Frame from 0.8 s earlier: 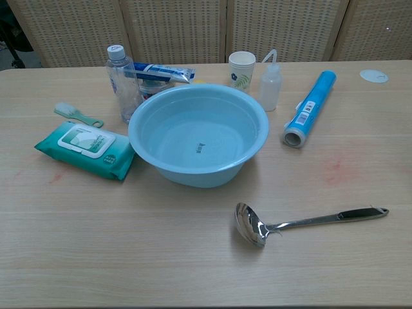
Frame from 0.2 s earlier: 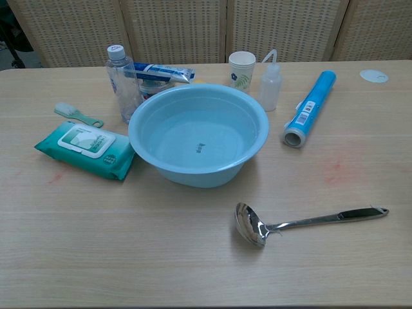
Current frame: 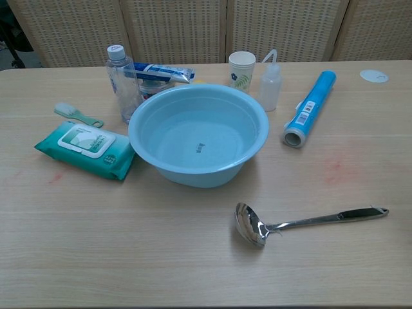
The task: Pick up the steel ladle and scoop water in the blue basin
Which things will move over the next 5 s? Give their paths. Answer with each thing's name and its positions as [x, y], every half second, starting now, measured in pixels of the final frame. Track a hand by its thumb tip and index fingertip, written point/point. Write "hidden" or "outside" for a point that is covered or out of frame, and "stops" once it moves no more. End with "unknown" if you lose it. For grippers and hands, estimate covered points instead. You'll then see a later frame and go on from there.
steel ladle: [301, 223] [301, 223] [301, 223] [301, 223] [301, 223] [301, 223] [301, 222] [302, 224] [300, 221] [304, 203] [308, 164]
five-fingered robot hand: outside [411, 207]/[371, 144] [384, 226]/[355, 187] [364, 225]/[343, 196] [348, 224]/[333, 203] [345, 224]/[333, 207] [341, 220]/[337, 211] [341, 219]/[338, 211] [344, 214]/[341, 209] [353, 200]/[349, 195] [359, 158]/[354, 150]

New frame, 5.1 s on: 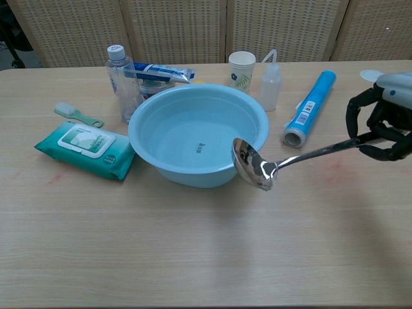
steel ladle: [309, 156] [270, 95] [223, 71] [219, 85] [226, 89] [234, 92] [238, 104] [238, 118] [248, 119] [255, 105] [252, 94]
five-fingered robot hand: [360, 148]/[355, 140] [330, 82]/[325, 75] [278, 52]/[273, 45] [264, 67]/[259, 61] [260, 69]/[255, 63] [264, 72]/[258, 66] [262, 85]/[256, 80] [264, 99]/[258, 93] [281, 100]/[276, 94] [295, 82]/[290, 76] [296, 68]/[291, 62]

